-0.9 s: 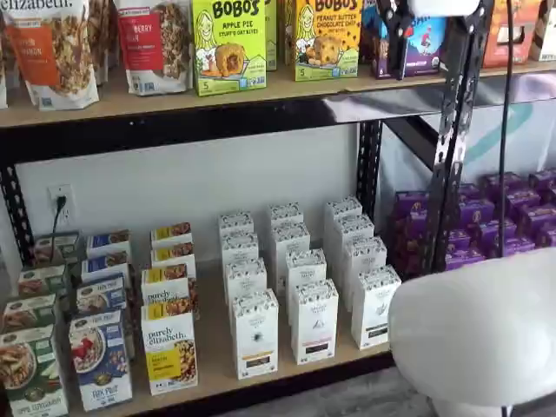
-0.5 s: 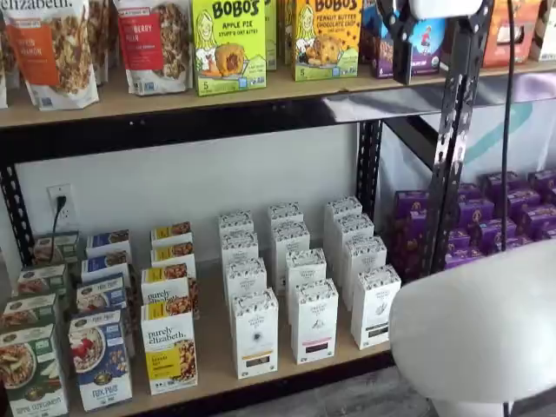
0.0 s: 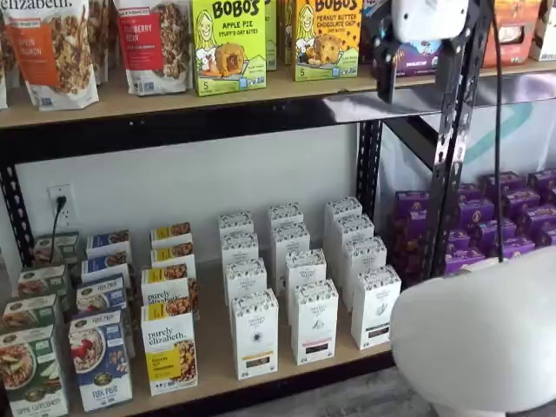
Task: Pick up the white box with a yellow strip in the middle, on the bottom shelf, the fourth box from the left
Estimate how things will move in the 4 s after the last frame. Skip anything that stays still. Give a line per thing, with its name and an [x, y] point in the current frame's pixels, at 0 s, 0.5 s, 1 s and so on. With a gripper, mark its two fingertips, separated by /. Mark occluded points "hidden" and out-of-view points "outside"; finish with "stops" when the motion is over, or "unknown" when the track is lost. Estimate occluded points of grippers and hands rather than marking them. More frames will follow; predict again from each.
gripper: [386, 95]/[440, 88] [360, 131]/[411, 125] [339, 176]/[387, 170] [309, 220]/[355, 214] [283, 259]/[327, 253] [266, 282]/[307, 276] [261, 295]/[299, 288] [263, 302]/[298, 295] [267, 304]/[300, 296]

